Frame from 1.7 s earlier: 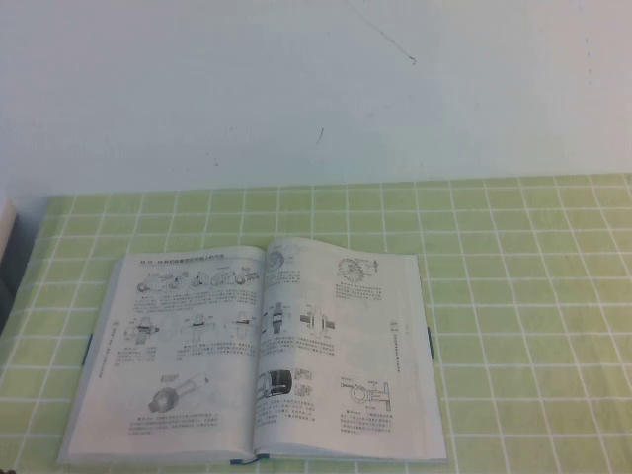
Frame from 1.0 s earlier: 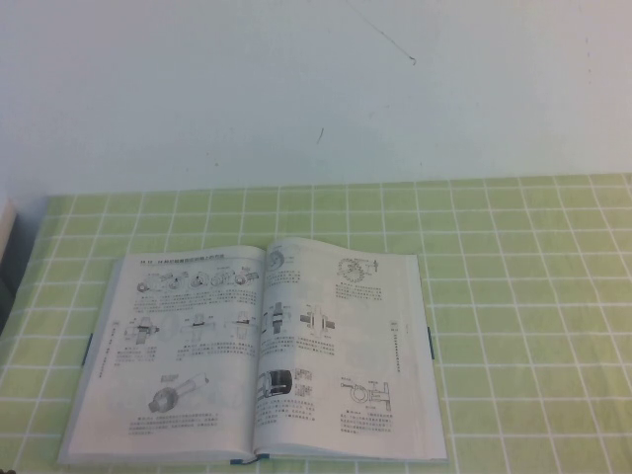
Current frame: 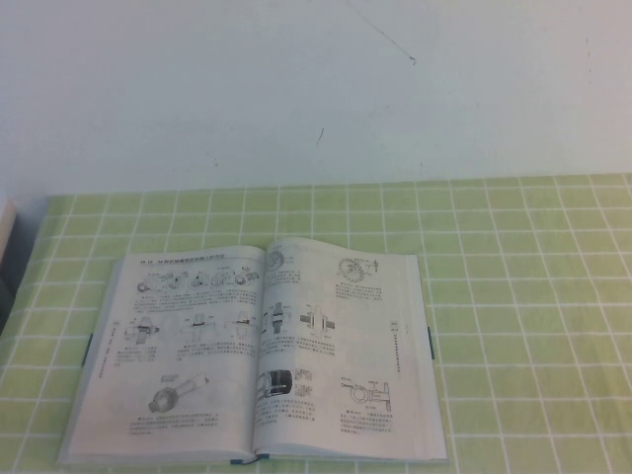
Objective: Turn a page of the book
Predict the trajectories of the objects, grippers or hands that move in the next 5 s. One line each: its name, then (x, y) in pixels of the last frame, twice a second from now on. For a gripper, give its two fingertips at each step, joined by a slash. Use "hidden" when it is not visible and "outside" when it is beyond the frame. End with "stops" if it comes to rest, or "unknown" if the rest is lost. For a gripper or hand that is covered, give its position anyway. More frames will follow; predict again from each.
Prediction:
robot's left gripper: outside outside outside (68, 329)/(68, 329) (114, 331)/(114, 331) (127, 351)/(127, 351) (142, 367)/(142, 367) (181, 353)/(181, 353) (193, 359)/(193, 359) (202, 347)/(202, 347) (206, 325)/(206, 325)
robot's right gripper: outside outside outside outside (492, 333)/(492, 333) (397, 320)/(401, 316) (374, 352)/(408, 339) (369, 350)/(405, 347) (368, 356)/(403, 357) (344, 350)/(375, 354) (350, 346)/(379, 342)

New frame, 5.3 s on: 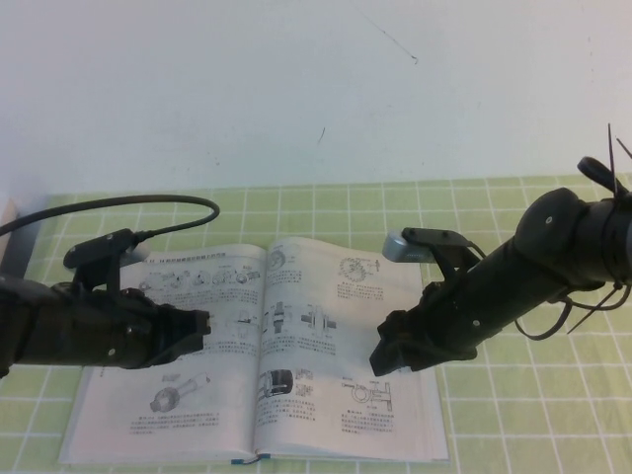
printed book page: (340, 350) (341, 351) (342, 353) (340, 350) (337, 349) (313, 333) (290, 318) (293, 307) (298, 309) (292, 298) (292, 298)
robot's left gripper: (202, 335)/(202, 335) (202, 349)/(202, 349) (206, 351)/(206, 351) (208, 353)/(208, 353) (206, 352)/(206, 352) (206, 352)/(206, 352) (206, 352)/(206, 352) (211, 324)/(211, 324) (256, 342)/(256, 342) (241, 336)/(242, 336) (308, 450)/(308, 450)
robot's right gripper: (374, 367)/(406, 364) (343, 356)/(372, 361) (303, 307)/(327, 313) (376, 337)/(405, 341) (382, 364)/(412, 371) (347, 336)/(370, 348) (326, 299)/(341, 314) (322, 279)/(335, 294) (285, 277)/(299, 289) (283, 270)/(298, 283) (284, 271)/(299, 284)

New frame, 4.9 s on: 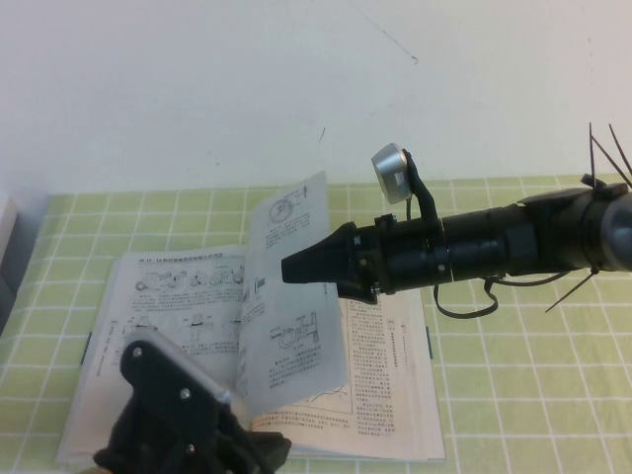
printed book page: (292, 299) (293, 295) (288, 290) (281, 284) (278, 291) (263, 292) (187, 341) (172, 351) stops
robot's left gripper: (288, 445)/(289, 445) outside (320, 421)/(320, 421) (312, 397)/(312, 397) (311, 388)/(311, 388) (294, 385)/(294, 385) (228, 419)/(228, 419) (205, 424)/(205, 424) (252, 381)/(252, 381) (232, 400)/(232, 400) (92, 326)/(92, 326)
robot's right gripper: (284, 271)/(299, 284) (283, 269)/(298, 282) (283, 268)/(298, 282) (287, 255)/(302, 267) (349, 305)/(351, 305) (345, 381)/(345, 381) (352, 386)/(352, 386) (357, 388)/(357, 388) (376, 324)/(376, 324) (617, 232)/(617, 232) outside

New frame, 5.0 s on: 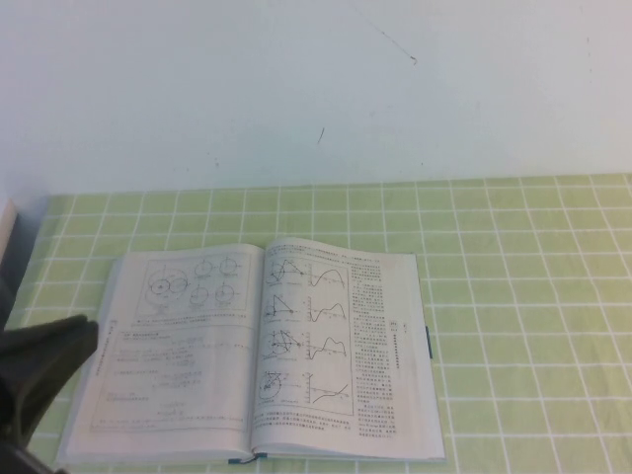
robot's left gripper: (92, 326)/(92, 326) (69, 409)/(70, 409) (69, 400)/(69, 400) (70, 401)/(71, 401) outside outside stops

